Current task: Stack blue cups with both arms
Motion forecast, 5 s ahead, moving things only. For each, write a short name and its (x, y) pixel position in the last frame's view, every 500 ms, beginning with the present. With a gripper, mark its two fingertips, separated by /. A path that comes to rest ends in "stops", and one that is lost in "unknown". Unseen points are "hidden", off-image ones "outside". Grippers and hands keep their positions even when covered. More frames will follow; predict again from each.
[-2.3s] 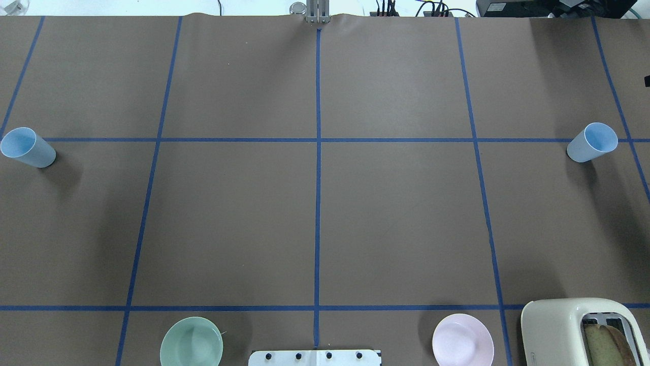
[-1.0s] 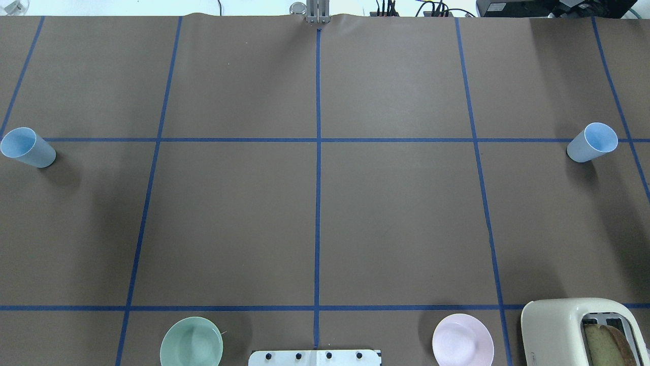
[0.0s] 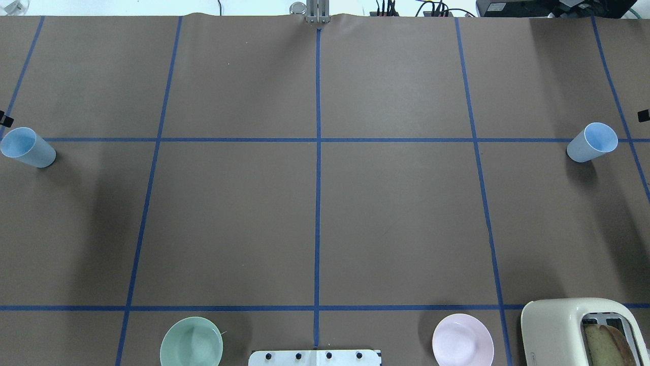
light blue cup: (28, 147) (28, 147) (28, 147) (28, 147) (52, 127) (101, 105) (158, 110) (209, 121) (237, 122) (243, 124) (261, 137)
light blue cup: (592, 142) (592, 142) (592, 142) (592, 142) (592, 142) (592, 142) (592, 142) (592, 142) (592, 142) (592, 142) (575, 128)
robot's left gripper: outside/(10, 126) outside/(19, 140) outside/(23, 146) (11, 144)/(24, 149) (36, 135)/(37, 135) (89, 103)/(90, 103) (149, 114)/(150, 114) (200, 129)/(201, 128) (224, 128)/(225, 128) (230, 130)/(231, 129) (247, 143)/(248, 142)
robot's right gripper: (641, 117)/outside (638, 117)/outside (637, 116)/outside (636, 114)/outside (624, 119)/outside (617, 124)/outside (606, 125)/(640, 123) (601, 130)/(635, 127) (605, 137)/(639, 134) (596, 137)/(620, 137) (586, 126)/(588, 126)

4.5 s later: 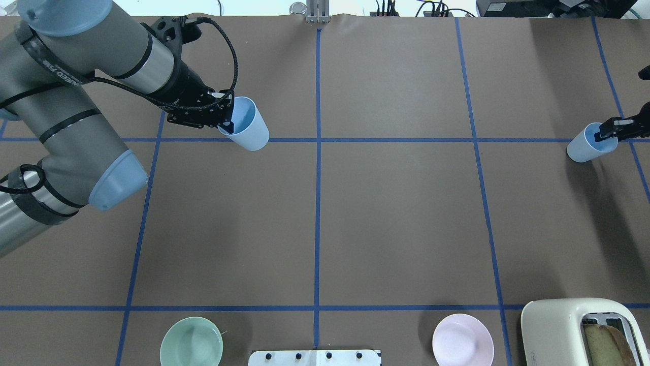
light blue cup: (244, 124) (262, 138) (289, 155) (310, 170) (314, 175) stops
light blue cup: (592, 142) (574, 127) (558, 89) (542, 53) (533, 39) (529, 32) (521, 26) (513, 20) (450, 31) (389, 56) (350, 105)
robot's left gripper: (230, 130)/(232, 129) (248, 144)/(250, 143) (282, 166)/(283, 165) (296, 173)/(297, 173) (300, 178)/(301, 178) (302, 180)/(303, 180) (301, 181)/(306, 180) (289, 165)/(322, 161) (167, 76)/(203, 69) (17, 13)/(51, 11) outside
robot's right gripper: (596, 137)/(618, 137) (586, 125)/(587, 125) (576, 87)/(577, 87) (557, 51)/(558, 51) (548, 36)/(550, 36) (548, 32)/(550, 32) (548, 30)/(550, 31) (535, 18)/(536, 19) (467, 30)/(468, 31) (405, 58)/(407, 59) (366, 104)/(368, 104)

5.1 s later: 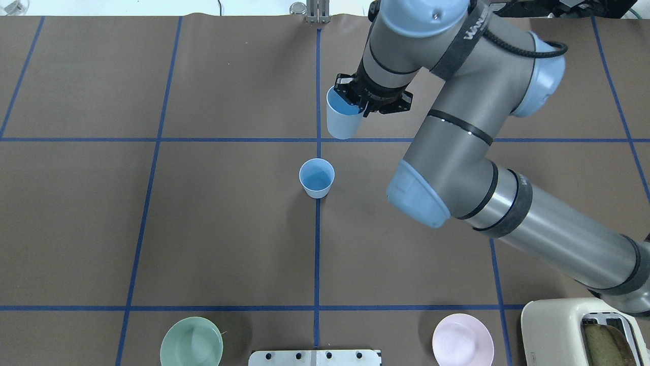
light blue cup: (344, 112) (316, 146) (306, 152) (313, 161) (315, 164) (315, 165) (315, 172) stops
robot's right gripper: (362, 111)/(364, 112) (335, 143)/(337, 144) (325, 147)/(327, 147) (331, 155)/(333, 156) (333, 158)/(334, 158) (328, 156)/(337, 156) (340, 121)/(382, 120) (471, 66)/(513, 58) (595, 65)/(634, 57) outside outside

